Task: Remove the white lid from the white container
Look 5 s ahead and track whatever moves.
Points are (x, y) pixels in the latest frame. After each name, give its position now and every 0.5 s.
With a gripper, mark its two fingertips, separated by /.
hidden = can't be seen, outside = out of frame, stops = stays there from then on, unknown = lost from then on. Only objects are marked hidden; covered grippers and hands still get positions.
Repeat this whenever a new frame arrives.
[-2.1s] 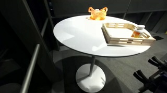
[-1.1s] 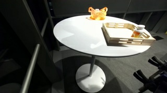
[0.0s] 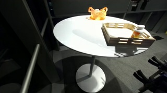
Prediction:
white lid: (141, 27) (141, 27) (141, 27) (141, 27) (141, 27) (141, 27) (141, 27) (141, 27) (141, 27) (140, 26) (137, 26)
white container with orange label: (137, 34) (137, 34) (137, 34) (137, 34) (137, 34) (137, 34) (137, 34) (137, 34) (137, 34) (135, 33) (133, 33)
black robot gripper: (133, 11)/(142, 10) (137, 16)/(148, 13) (139, 22)/(151, 18) (139, 25)/(150, 21) (139, 27)/(149, 23) (139, 28)/(146, 25) (139, 28)/(143, 26) (139, 28)/(143, 25) (139, 27)/(143, 25) (137, 27)/(141, 25) (135, 27)/(138, 24)

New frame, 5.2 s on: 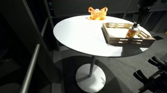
white lid: (136, 26) (133, 25) (135, 25) (135, 25) (134, 25) (134, 24) (132, 24) (129, 23) (127, 23) (129, 22) (132, 18)
white container with orange label: (132, 32) (129, 31) (131, 32) (131, 32) (130, 32) (130, 31) (128, 31) (126, 31) (124, 30) stops
black robot gripper: (134, 27)/(138, 24) (132, 26)/(134, 24) (134, 27)/(136, 24) (133, 26)/(136, 24) (132, 26)/(136, 24) (131, 25)/(136, 24) (129, 25)/(134, 24) (126, 25)/(133, 24) (124, 24)/(130, 24) (126, 23)/(132, 22) (129, 20)/(135, 18)

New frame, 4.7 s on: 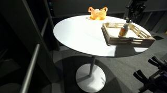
white lid: (129, 21) (133, 17) (136, 14) (134, 16) (130, 20) (127, 24) (126, 25) hidden hidden hidden hidden
black robot gripper: (127, 23)/(132, 21) (130, 19)/(136, 17) (133, 16)/(139, 14) (131, 18)/(137, 16) (127, 21)/(133, 20) (124, 25)/(129, 25) (122, 25)/(128, 25) (119, 25)/(130, 23) (124, 16)/(135, 14) (128, 7)/(139, 4) outside

